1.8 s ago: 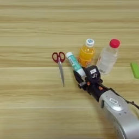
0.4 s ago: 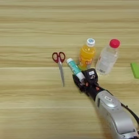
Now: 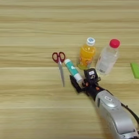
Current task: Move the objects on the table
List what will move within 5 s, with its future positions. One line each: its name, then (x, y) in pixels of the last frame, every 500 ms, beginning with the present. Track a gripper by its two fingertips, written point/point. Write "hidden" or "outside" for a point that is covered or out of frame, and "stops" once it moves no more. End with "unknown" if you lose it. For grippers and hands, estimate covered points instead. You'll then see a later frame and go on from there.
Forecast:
black robot gripper: (70, 75)/(84, 70) (69, 76)/(86, 69) (69, 78)/(87, 72) (70, 71)/(90, 64) (71, 64)/(93, 56) (73, 57)/(96, 48) (90, 43)/(119, 37) (102, 41)/(130, 39) (100, 46)/(126, 44) (99, 51)/(122, 50) (97, 56)/(117, 56)

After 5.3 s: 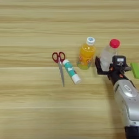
clear bottle with red cap: (108, 58) (110, 58) (122, 58) (123, 58) stops
black robot gripper: (96, 56)/(116, 56) (100, 57)/(114, 57) (111, 58)/(124, 58) (107, 62)/(124, 62) (106, 61)/(126, 61) (106, 61)/(126, 61) (106, 64)/(127, 64) (108, 68)/(128, 68) (109, 73)/(130, 73) (97, 76)/(119, 74) (89, 71)/(110, 68)

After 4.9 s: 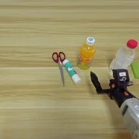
orange juice bottle with white cap: (86, 54) (86, 54) (86, 54) (86, 54) (86, 54) (88, 55) (91, 57) stops
black robot gripper: (91, 72)/(113, 70) (82, 66)/(101, 62) (77, 61)/(96, 57) (76, 59)/(93, 55) (76, 58)/(92, 54) (78, 59)/(91, 56) (81, 61)/(95, 58) (81, 65)/(95, 61) (79, 67)/(96, 63) (79, 64)/(98, 60) (83, 65)/(102, 62)

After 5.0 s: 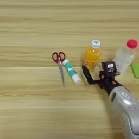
teal and white glue stick: (72, 72) (72, 72) (72, 72) (72, 72) (72, 71) (73, 71) (73, 71) (75, 71) (77, 71) (79, 71) (81, 70)
black robot gripper: (83, 65)/(102, 62) (78, 74)/(97, 71) (72, 78)/(90, 72) (68, 78)/(85, 72) (68, 77)/(83, 71) (69, 76)/(81, 71) (71, 75)/(80, 71) (72, 75)/(82, 71) (74, 76)/(84, 72) (76, 76)/(87, 72) (80, 75)/(97, 71)

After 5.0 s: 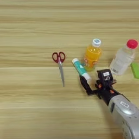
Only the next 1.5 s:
black robot gripper: (80, 75)/(97, 71) (83, 69)/(105, 65) (92, 64)/(116, 61) (93, 62)/(118, 60)

